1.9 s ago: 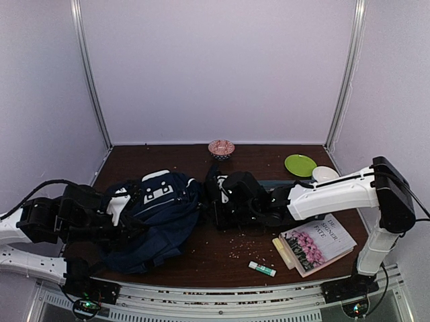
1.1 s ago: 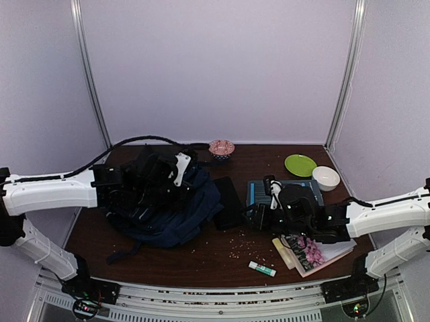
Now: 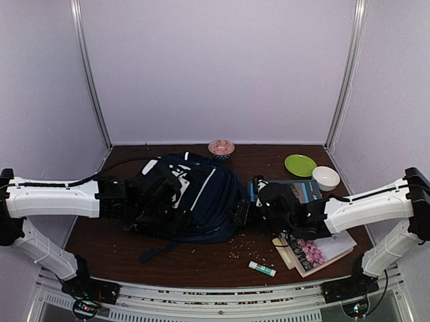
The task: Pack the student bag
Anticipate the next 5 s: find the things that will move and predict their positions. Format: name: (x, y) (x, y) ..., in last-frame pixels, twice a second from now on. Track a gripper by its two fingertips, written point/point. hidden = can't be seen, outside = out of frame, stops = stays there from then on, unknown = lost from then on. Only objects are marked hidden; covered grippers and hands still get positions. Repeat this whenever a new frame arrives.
navy blue backpack: (186, 199) (185, 200) (184, 199) (184, 199) (185, 200) (186, 200) (187, 198) (187, 201) (187, 201) (186, 204) (191, 207)
left gripper: (189, 219)/(181, 229) (204, 220)/(197, 223) (200, 217)/(194, 219) (192, 213)/(187, 214) (185, 207)/(181, 208) (180, 202)/(176, 203) (178, 197)/(173, 202) (186, 201)/(181, 214) (200, 220)/(199, 223) (196, 221)/(194, 225) (178, 212)/(175, 220)
right gripper: (230, 212)/(232, 217) (240, 208)/(242, 215) (240, 204)/(242, 211) (233, 200)/(235, 208) (223, 197)/(226, 207) (213, 193)/(218, 203) (208, 191)/(213, 199) (205, 191)/(210, 197) (198, 188)/(201, 193) (202, 196)/(206, 201) (223, 202)/(226, 207)

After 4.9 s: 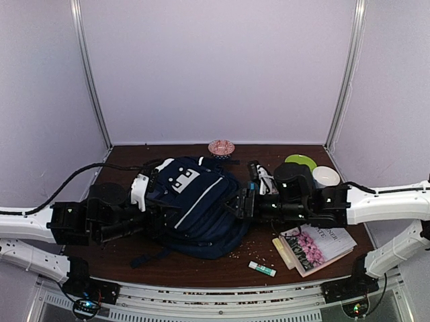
navy blue backpack: (191, 207) (189, 205) (188, 203) (186, 201) (189, 201) (192, 201) (196, 203) (196, 203) (197, 202) (198, 195) (203, 188)
left gripper: (177, 211)/(175, 219) (179, 216)/(177, 222) (181, 220)/(179, 225) (183, 224)/(181, 228) (187, 215)/(183, 221) (193, 208)/(189, 217) (203, 212)/(198, 221) (205, 215)/(199, 226) (202, 214)/(196, 223) (192, 193)/(187, 196) (198, 178)/(193, 180)
right gripper: (223, 202)/(226, 207) (223, 200)/(226, 206) (223, 198)/(226, 204) (223, 197)/(226, 202) (228, 195)/(231, 200) (234, 195)/(236, 199) (237, 195)/(239, 199) (239, 195)/(241, 199) (243, 196)/(245, 200) (249, 197)/(251, 202) (250, 198)/(252, 202)

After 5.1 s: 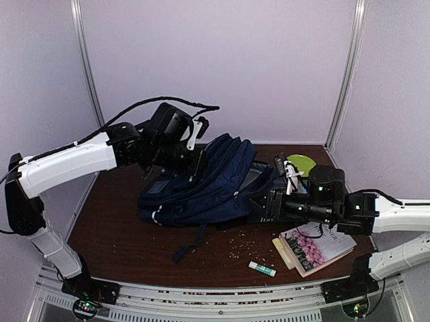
navy blue backpack: (205, 186) (205, 186) (205, 186) (205, 186) (205, 188) (205, 188) (203, 190) (195, 196) (187, 205) (184, 208) (182, 207)
left gripper: (201, 174)/(196, 176) (204, 174)/(199, 175) (204, 174)/(199, 175) (204, 174)/(199, 175) (205, 175)/(200, 176) (205, 174)/(200, 176) (201, 177)/(196, 178) (187, 190)/(182, 192) (168, 205)/(164, 208) (166, 189)/(157, 203) (172, 183)/(163, 196)
right gripper: (249, 198)/(251, 203) (237, 201)/(239, 205) (237, 199)/(239, 203) (237, 198)/(239, 202) (235, 204)/(237, 208) (221, 217)/(223, 221) (211, 220)/(213, 224) (231, 203)/(232, 207) (229, 189)/(232, 195) (209, 175)/(212, 180) (197, 162)/(199, 167)

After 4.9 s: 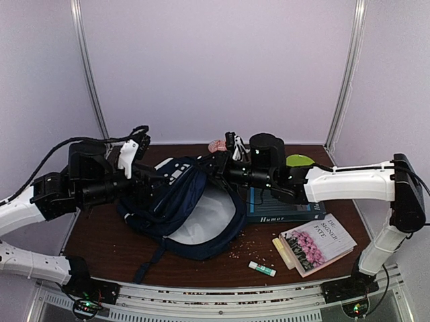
navy blue backpack: (183, 207) (181, 208) (181, 208) (179, 208) (164, 203) (154, 200) stops
teal Humor book: (285, 201) (285, 201) (285, 201) (285, 201) (285, 201) (285, 201) (285, 201) (285, 201) (277, 201) (271, 200) (273, 197)
left gripper: (168, 178)/(159, 193) (184, 196)/(177, 208) (190, 192)/(185, 199) (185, 188)/(182, 193) (162, 183)/(158, 186) (153, 184)/(149, 186) (158, 184)/(154, 187) stops
right gripper: (197, 162)/(200, 167) (196, 161)/(198, 166) (197, 161)/(200, 166) (209, 160)/(214, 170) (259, 165)/(265, 179) (300, 177)/(307, 190) (311, 180)/(318, 194) (309, 192)/(317, 203) (300, 194)/(310, 207) (295, 197)/(306, 208) (292, 190)/(304, 202)

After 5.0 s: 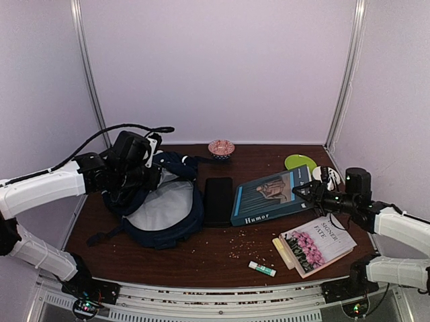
navy blue backpack: (155, 201) (155, 200) (156, 199) (159, 195) (162, 193) (163, 195) (161, 198) (160, 200) stops
teal Humor book: (273, 197) (276, 191) (280, 180) (268, 168) (238, 175) (218, 185) (198, 200) (197, 203) (200, 205) (200, 206) (196, 206)
black pencil case: (218, 202) (218, 202) (218, 202) (223, 199) (228, 196) stops
left gripper: (158, 185)/(154, 188) (159, 184)/(155, 187) (159, 179)/(155, 182) (167, 168)/(163, 171) (172, 164)/(168, 167) (173, 170)/(169, 172) (173, 174)/(169, 177) (173, 179)/(169, 182) stops
right gripper: (292, 190)/(304, 202) (298, 182)/(308, 194) (308, 170)/(317, 183) (301, 163)/(311, 178) (270, 171)/(281, 187) (246, 181)/(256, 195) (224, 193)/(235, 206) (223, 193)/(237, 206) (236, 185)/(250, 194) (227, 174)/(239, 183) (225, 177)/(237, 187)

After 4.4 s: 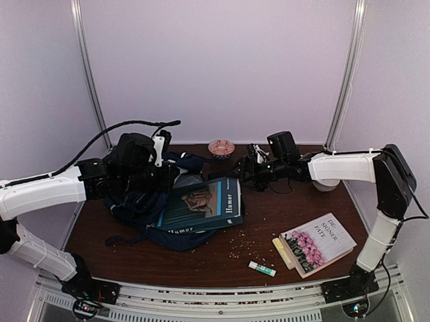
navy blue backpack: (160, 201) (160, 202) (159, 202) (159, 203) (161, 203) (163, 205) (164, 208) (160, 210) (162, 207) (160, 208) (158, 211)
teal Humor book: (200, 206) (197, 206) (194, 205) (190, 206) (186, 199) (171, 191) (152, 193) (143, 200) (149, 202) (155, 207) (153, 210)
left gripper: (174, 181)/(170, 184) (172, 179)/(168, 182) (170, 178)/(166, 180) (166, 175)/(162, 178) (165, 172)/(161, 175) (169, 169)/(166, 173) (177, 169)/(174, 172) (179, 167)/(175, 170) (165, 160)/(162, 163) (163, 162)/(160, 165) (153, 165)/(151, 169)
right gripper: (227, 173)/(239, 182) (225, 177)/(237, 187) (223, 180)/(234, 191) (221, 184)/(232, 195) (220, 184)/(226, 197) (202, 177)/(209, 192) (182, 176)/(189, 191) (173, 178)/(179, 192) (166, 177)/(186, 192) (184, 165)/(191, 176) (188, 190)/(196, 197)

